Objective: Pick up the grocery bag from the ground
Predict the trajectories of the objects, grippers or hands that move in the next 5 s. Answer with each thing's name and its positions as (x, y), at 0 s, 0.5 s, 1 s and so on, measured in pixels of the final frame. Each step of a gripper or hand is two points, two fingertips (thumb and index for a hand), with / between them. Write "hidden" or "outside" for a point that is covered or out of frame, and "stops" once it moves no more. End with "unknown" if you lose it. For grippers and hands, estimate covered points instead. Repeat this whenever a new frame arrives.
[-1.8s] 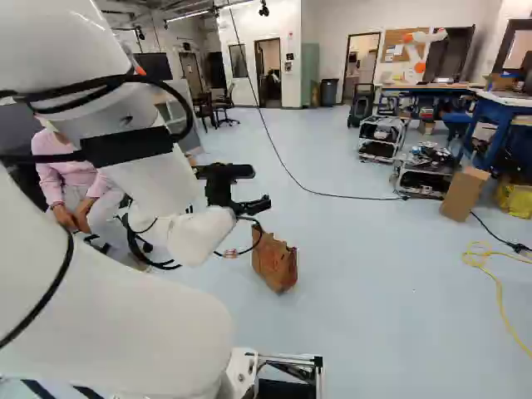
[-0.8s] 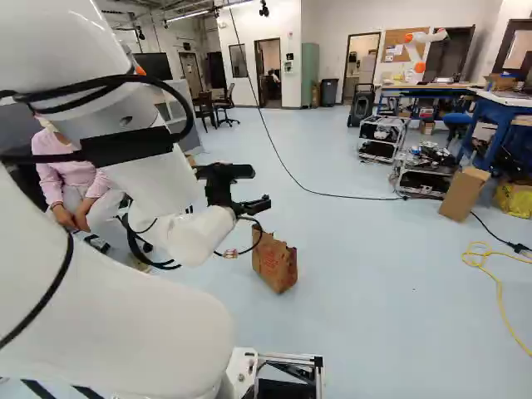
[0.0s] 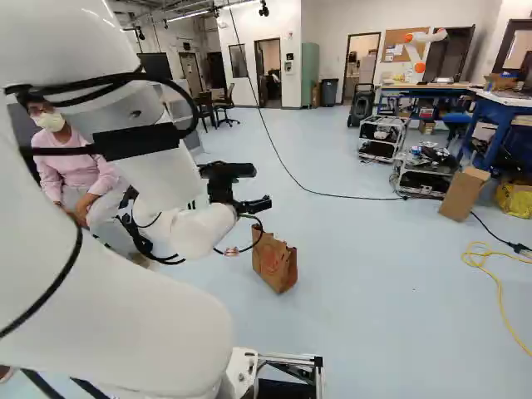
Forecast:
human hand on the right: (76, 217)/(84, 227) outside outside outside (82, 204)/(84, 213) stops
robot's right gripper: (232, 199)/(268, 200) (236, 201)/(270, 202) (240, 201)/(272, 202) (243, 201)/(273, 201) (248, 201)/(276, 202) (257, 202)/(284, 203) (266, 201)/(292, 203) (275, 199)/(299, 201) (279, 198)/(303, 194) (279, 208)/(298, 195) (280, 210)/(294, 195)

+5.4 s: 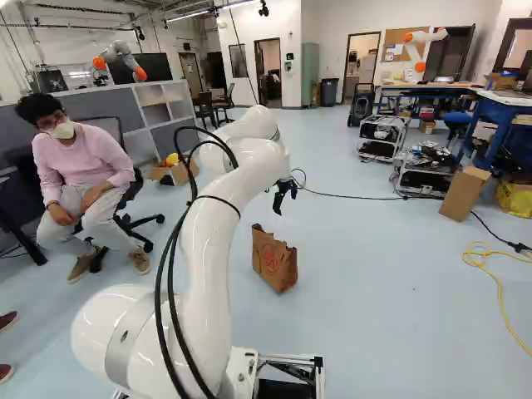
robot's right gripper: (281, 215)/(293, 200) (280, 227)/(293, 212) (279, 238)/(292, 224) (276, 249)/(288, 235) (276, 254)/(288, 239) (276, 252)/(288, 237) (276, 252)/(288, 237) (280, 249)/(285, 242) (282, 246)/(283, 246) stops

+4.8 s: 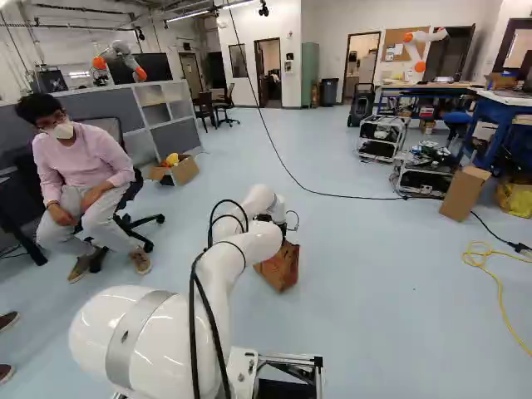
brown paper grocery bag: (276, 259) (278, 255) (280, 251) (281, 246) (283, 242) (286, 240) (289, 238) (288, 226) (284, 219) stops
robot's right gripper: (282, 246)/(283, 246) (282, 243)/(283, 242) (282, 236)/(282, 235) (281, 232)/(282, 231) (284, 228)/(285, 227) (288, 224)/(289, 223) (292, 220)/(293, 220) (292, 210)/(293, 209) (291, 197)/(292, 196) (289, 201)/(290, 200) (288, 201)/(289, 200)

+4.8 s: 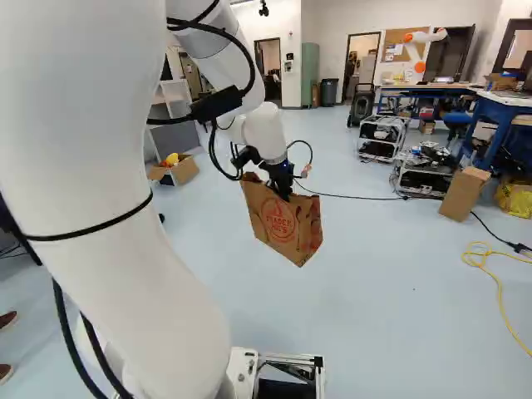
brown paper grocery bag: (283, 220) (279, 218) (274, 217) (266, 219) (260, 217) (253, 213) (246, 210) (239, 206) (240, 210) stops
human hand on the left: outside outside outside outside outside outside outside (72, 217)/(70, 223) (66, 217)/(66, 224) (56, 214)/(55, 221) (48, 210)/(48, 216)
human hand on the right: outside outside outside outside (81, 201)/(83, 209) (81, 202)/(82, 211) (81, 203)/(82, 211) (81, 203)/(82, 211) (76, 200)/(75, 208) (66, 202)/(64, 210) (60, 204)/(58, 213)
robot's right gripper: (289, 201)/(290, 200) (286, 201)/(287, 199) (281, 200)/(283, 199) (274, 199)/(276, 198) (265, 198)/(267, 198) (258, 198)/(259, 197) (253, 198)/(254, 198) stops

